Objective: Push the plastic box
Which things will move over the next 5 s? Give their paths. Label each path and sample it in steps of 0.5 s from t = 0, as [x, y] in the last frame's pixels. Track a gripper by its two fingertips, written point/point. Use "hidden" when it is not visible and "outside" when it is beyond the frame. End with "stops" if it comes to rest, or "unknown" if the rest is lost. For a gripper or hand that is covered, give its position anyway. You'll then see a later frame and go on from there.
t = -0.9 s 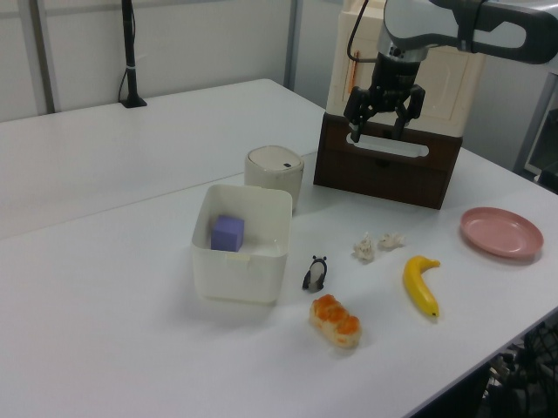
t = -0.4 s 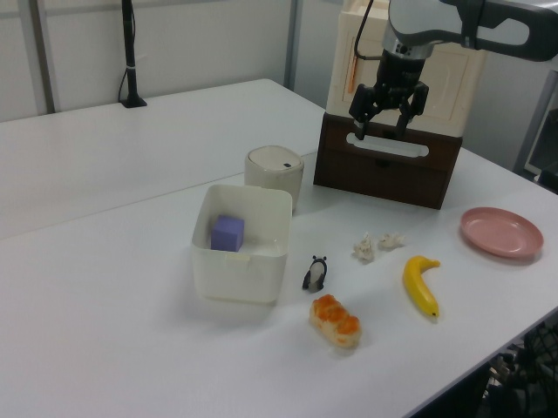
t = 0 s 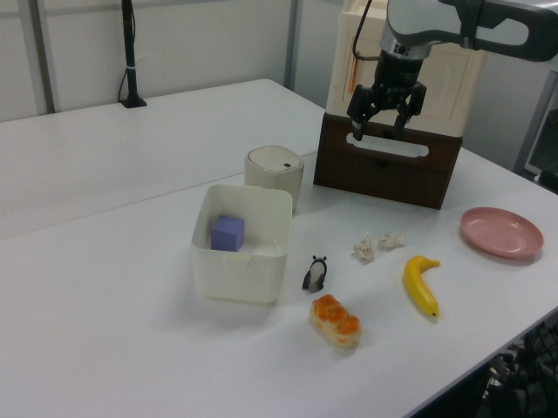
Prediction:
white plastic box: [242, 243] [242, 243] [242, 243] [242, 243] [242, 243] [242, 243] [242, 243] [242, 243] [235, 243] [225, 243] [216, 244]
purple cube: [228, 234] [228, 234] [228, 234] [228, 234] [228, 234] [228, 234] [228, 234] [227, 234] [214, 236] [204, 236] [201, 236]
gripper: [396, 135]/[359, 138] [391, 138]/[357, 146] [378, 165]/[368, 181] [345, 211]/[341, 231] [340, 215]/[338, 237] [328, 210]/[329, 234] [312, 217]/[313, 242] [299, 209]/[301, 235] [284, 208]/[288, 236] [272, 201]/[276, 230] [261, 202]/[267, 232]

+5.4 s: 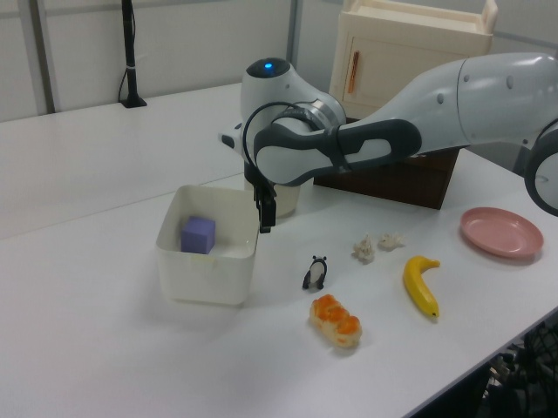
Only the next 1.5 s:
gripper: [259, 201]/[264, 231] [299, 139]/[299, 169] [391, 126]/[360, 141] [402, 130]/[363, 135]

